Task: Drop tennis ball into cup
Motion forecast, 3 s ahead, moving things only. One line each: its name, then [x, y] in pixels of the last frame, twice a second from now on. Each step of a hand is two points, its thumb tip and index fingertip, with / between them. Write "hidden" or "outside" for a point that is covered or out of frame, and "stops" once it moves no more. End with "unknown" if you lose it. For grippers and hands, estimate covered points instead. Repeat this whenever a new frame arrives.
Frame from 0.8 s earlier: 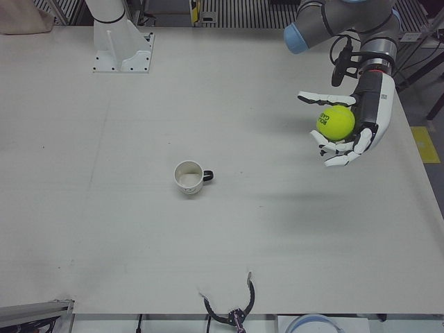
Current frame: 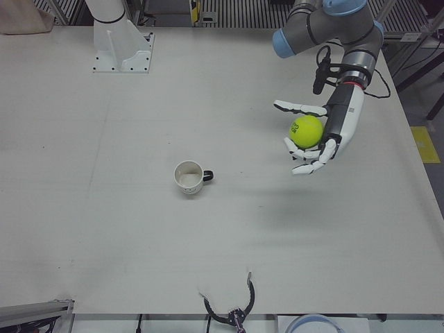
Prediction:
yellow-green tennis ball: [307, 132] [255, 144] [203, 157] [192, 166] [189, 174] [189, 178] [189, 179]
five-fingered robot hand: [275, 103]/[285, 139] [230, 117]/[238, 150] [185, 130]/[190, 161] [175, 136]/[176, 177] [170, 141]/[169, 194] [227, 138]/[232, 201] [294, 119]/[307, 184]

